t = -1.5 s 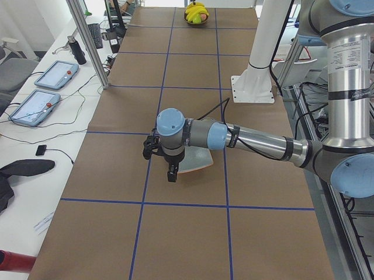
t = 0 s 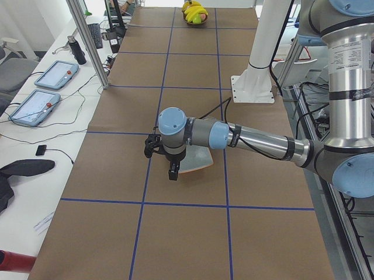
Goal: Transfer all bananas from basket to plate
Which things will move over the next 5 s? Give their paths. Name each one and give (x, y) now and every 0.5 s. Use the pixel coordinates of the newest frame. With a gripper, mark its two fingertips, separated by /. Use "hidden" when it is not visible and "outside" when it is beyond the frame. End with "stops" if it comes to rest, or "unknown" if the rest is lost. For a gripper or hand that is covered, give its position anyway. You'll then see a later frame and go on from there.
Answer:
yellow banana: (191, 4) hidden hidden hidden hidden hidden (176, 31) (176, 42) (177, 46) (177, 48) (179, 49)
robot's left gripper: (175, 177)/(179, 157) (175, 176)/(179, 157) (172, 165)/(176, 146) (162, 144)/(164, 125) (158, 128)/(161, 110) (158, 127)/(161, 109) (155, 127)/(159, 110) (155, 111)/(157, 95) (163, 92)/(165, 76) (180, 70)/(183, 56) (189, 61)/(193, 46)
robot's right gripper: (192, 6)/(190, 4) (191, 1)/outside outside (178, 1)/(178, 1) (177, 10)/(177, 10) (176, 19)/(177, 19) (174, 30)/(175, 30) (174, 43)/(175, 42) (177, 49)/(178, 49) stops

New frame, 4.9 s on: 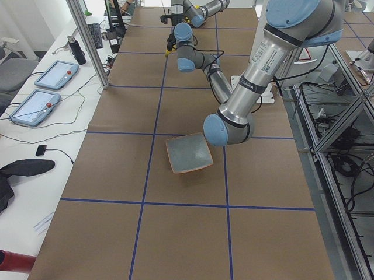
yellow banana: (178, 49) (182, 49) (185, 49) (188, 49) (190, 49) (190, 50) (186, 69) (180, 89) (178, 108) (181, 127) (183, 145)
robot's left gripper: (189, 61)/(193, 47) (189, 58)/(194, 43) (193, 53)/(198, 39) (192, 54)/(197, 40) (193, 53)/(197, 42) (195, 51)/(197, 45) (195, 55)/(197, 49) (189, 82)/(190, 76) (185, 115)/(186, 109) (187, 138)/(188, 132) (190, 148)/(190, 142)
robot's right gripper: (178, 48)/(180, 49) (182, 47)/(184, 48) (184, 47)/(186, 48) (186, 46)/(188, 47) (187, 46)/(188, 47) (186, 45)/(188, 46) (184, 41)/(186, 44) (179, 40)/(182, 43) (174, 41)/(177, 42) stops

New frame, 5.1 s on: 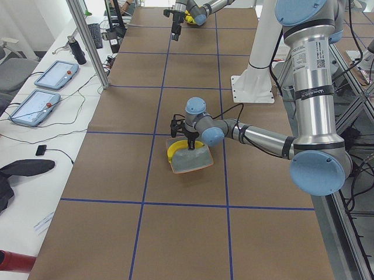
robot's left gripper: (190, 149)/(190, 143) (190, 154)/(190, 148) (191, 156)/(191, 148) (191, 155)/(191, 145) (188, 150)/(188, 139) (183, 153)/(185, 141) (183, 154)/(185, 141) (182, 155)/(184, 142) (182, 157)/(184, 144) stops
robot's right gripper: (173, 41)/(176, 42) (173, 41)/(176, 42) (174, 40)/(177, 42) (175, 39)/(178, 41) (176, 35)/(179, 36) (179, 26)/(181, 25) (181, 17)/(182, 15) (189, 15)/(188, 13) (188, 13)/(186, 10) (188, 12)/(185, 8) (193, 8)/(190, 5)

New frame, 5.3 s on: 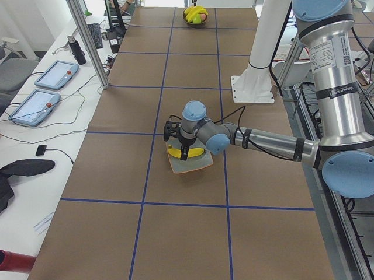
robot's right gripper: (196, 8)/(194, 5) (198, 9)/(196, 6) (199, 10)/(197, 7) (199, 10)/(197, 8) (199, 11)/(198, 9) (198, 11)/(198, 10) (195, 8)/(194, 8) (192, 9)/(190, 7) (192, 15)/(189, 13) (193, 17)/(189, 15) (193, 18)/(190, 16)

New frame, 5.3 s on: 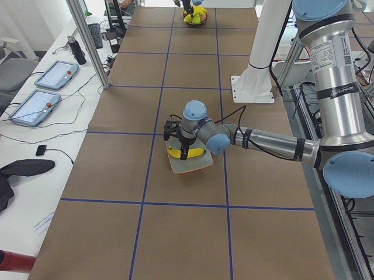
yellow banana: (193, 15) (192, 14) (190, 13) (187, 12) (184, 11) (181, 22) (179, 37) (177, 49) (180, 52) (182, 55) (185, 58)
robot's left gripper: (182, 158)/(184, 143) (182, 157)/(184, 143) (182, 156)/(184, 142) (182, 155)/(184, 141) (178, 148)/(180, 134) (175, 129)/(175, 115) (176, 109)/(175, 96) (183, 85)/(182, 72) (189, 74)/(189, 60) (194, 67)/(194, 54) (197, 64)/(198, 51)
robot's right gripper: (193, 19)/(190, 17) (192, 19)/(189, 18) (190, 17)/(188, 16) (189, 9)/(187, 8) (183, 13)/(181, 12) (175, 25)/(174, 23) (175, 41)/(175, 40) (174, 53)/(174, 52) (178, 57)/(177, 57) (181, 58)/(180, 59) (184, 60)/(183, 61)

